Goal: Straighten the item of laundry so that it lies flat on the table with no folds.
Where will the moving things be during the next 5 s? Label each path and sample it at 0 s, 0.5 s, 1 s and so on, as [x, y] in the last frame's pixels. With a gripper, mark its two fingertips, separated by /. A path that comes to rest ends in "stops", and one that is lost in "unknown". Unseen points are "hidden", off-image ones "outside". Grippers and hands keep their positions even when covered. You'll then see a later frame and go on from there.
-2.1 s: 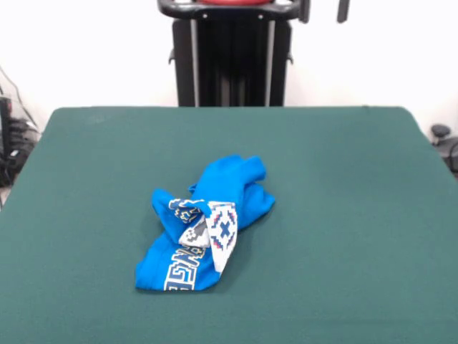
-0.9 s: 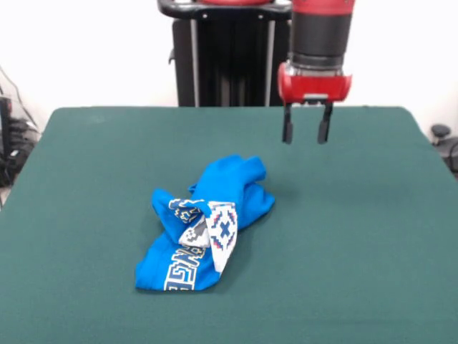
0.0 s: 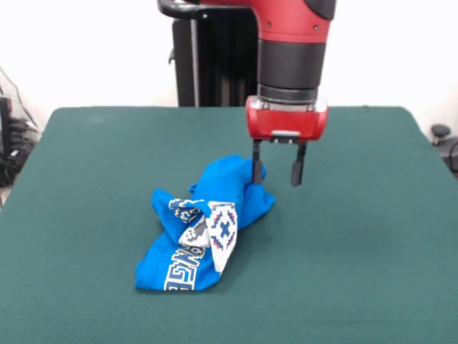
gripper: [294, 186]/[265, 185] [274, 212]/[245, 210] [265, 220]/[239, 217] [258, 214]/[231, 211] [248, 188]/[218, 183] [266, 167]/[238, 163] [271, 169]/[246, 164] [257, 164]/[243, 160] [239, 161]/[239, 161] [233, 160]/[221, 156] [230, 170]/[206, 162]

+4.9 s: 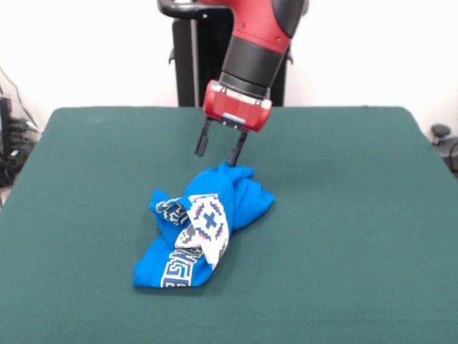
blue printed t-shirt: [202, 224] [202, 225] [203, 225] [206, 222] [221, 206] [244, 178] [244, 155] [237, 139] [232, 131] [190, 145] [79, 213]
gripper: [229, 166]/[206, 158] [243, 177]/[219, 172] [253, 183]/[253, 183] [256, 181]/[256, 181] [274, 159]/[274, 159] [286, 113]/[286, 113] [269, 78]/[269, 78] [234, 60]/[234, 60] [242, 28]/[242, 28] [216, 29]/[216, 29] [92, 117]/[92, 117]

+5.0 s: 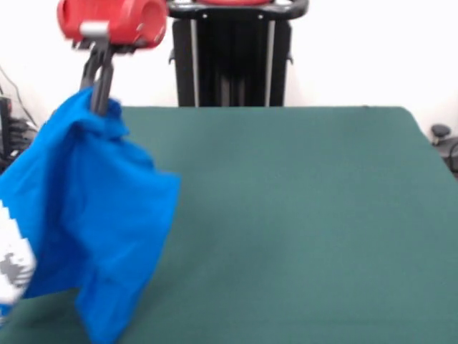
blue printed t-shirt: [79, 213] [109, 249] [173, 245] [216, 227] [229, 218] stops
gripper: [92, 117]/[92, 117] [149, 169]/[149, 169] [239, 167]/[239, 167] [281, 154]/[281, 154] [280, 134]/[275, 134] [269, 107]/[250, 104] [280, 81]/[262, 79] [266, 105]/[242, 100] [240, 128]/[215, 118] [194, 129]/[173, 118] [210, 148]/[189, 137]

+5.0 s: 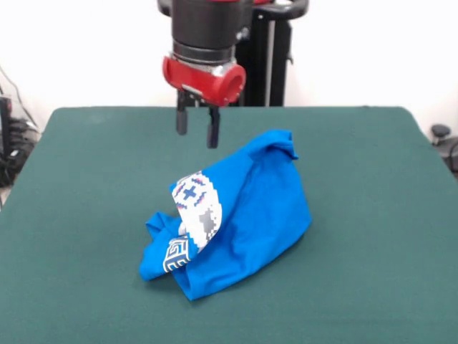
blue printed t-shirt: [232, 216] [232, 216] [233, 220] [231, 219] [229, 214] [222, 204] [214, 191] [206, 186] [196, 178] [195, 163] [195, 158]
gripper: [210, 148]/[189, 137] [235, 165]/[212, 156] [228, 191]/[205, 183] [230, 204]/[211, 198] [220, 183]/[220, 183] [223, 150]/[223, 150] [228, 132]/[228, 132] [205, 140]/[205, 140] [192, 131]/[192, 131] [215, 120]/[213, 116] [224, 113]/[219, 104]

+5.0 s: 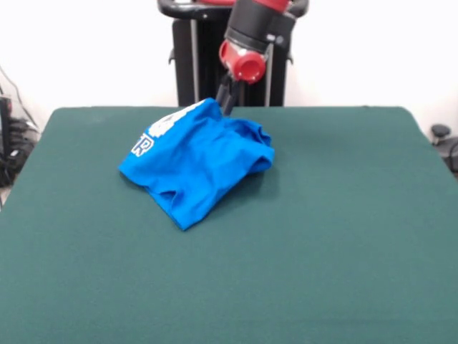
gripper: [224, 113]/[219, 104] [222, 90]/[216, 81] [192, 108]/[183, 100] [167, 148]/[153, 140] [184, 175]/[168, 167] [204, 194]/[187, 185] [212, 194]/[193, 183] [200, 181]/[181, 170] [195, 175]/[176, 163] [196, 180]/[176, 168] [176, 136]/[155, 124]

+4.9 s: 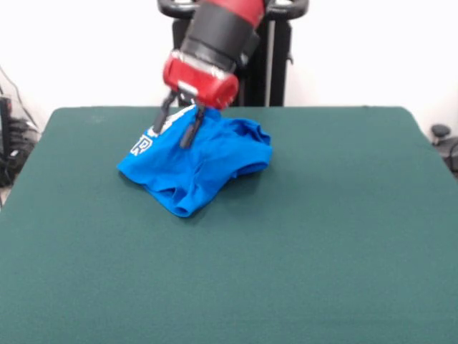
gripper: [182, 147]/[161, 135] [161, 98]/[142, 88] [197, 128]/[175, 118] [213, 158]/[192, 147] [203, 159]/[184, 147] [180, 145]/[161, 132] [177, 160]/[160, 147] [173, 171]/[157, 158] [175, 174]/[160, 161] [176, 174]/[164, 164] [175, 171]/[175, 171]

